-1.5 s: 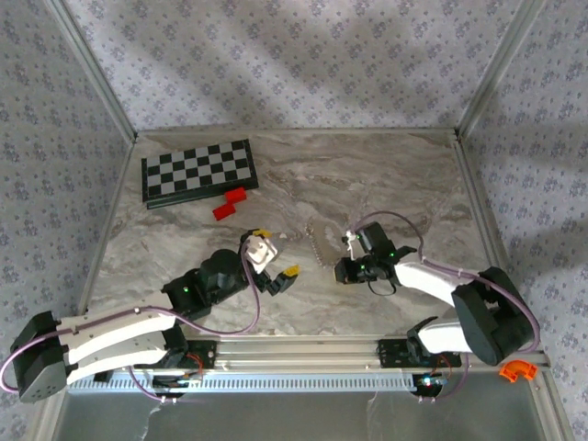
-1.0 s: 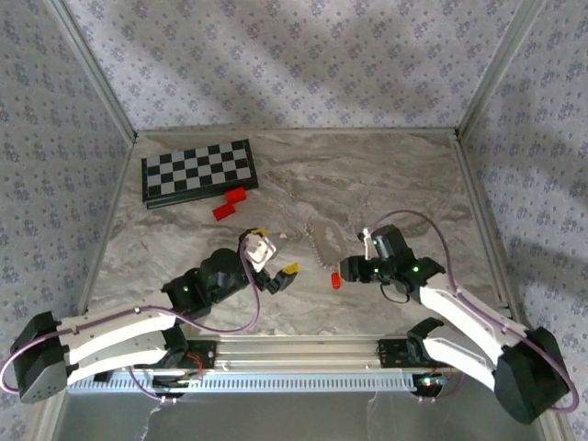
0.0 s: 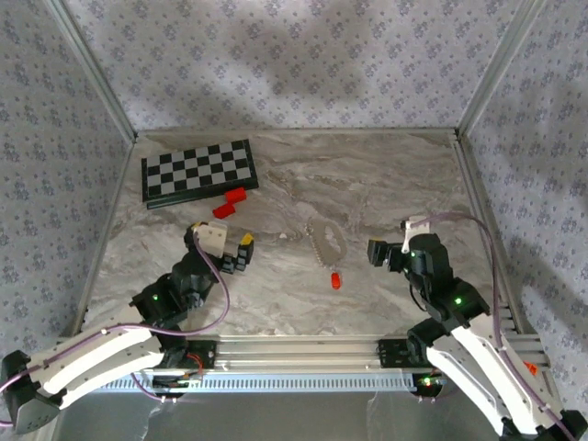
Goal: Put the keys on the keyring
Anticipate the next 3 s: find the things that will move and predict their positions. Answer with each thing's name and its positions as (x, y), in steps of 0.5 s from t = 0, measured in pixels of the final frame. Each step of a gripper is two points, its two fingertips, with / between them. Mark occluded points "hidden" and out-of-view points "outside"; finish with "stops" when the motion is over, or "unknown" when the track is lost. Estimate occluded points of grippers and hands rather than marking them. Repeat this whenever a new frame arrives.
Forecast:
robot's left gripper: (208, 225)/(245, 234) (182, 228)/(219, 230) (155, 239)/(191, 235) (150, 236)/(184, 229) (158, 219)/(190, 213) stops
robot's right gripper: (375, 240)/(409, 239) (384, 240)/(420, 238) (393, 244)/(428, 244) (400, 237)/(435, 240) (397, 217)/(430, 221) (395, 214)/(427, 217) (397, 211)/(429, 214)

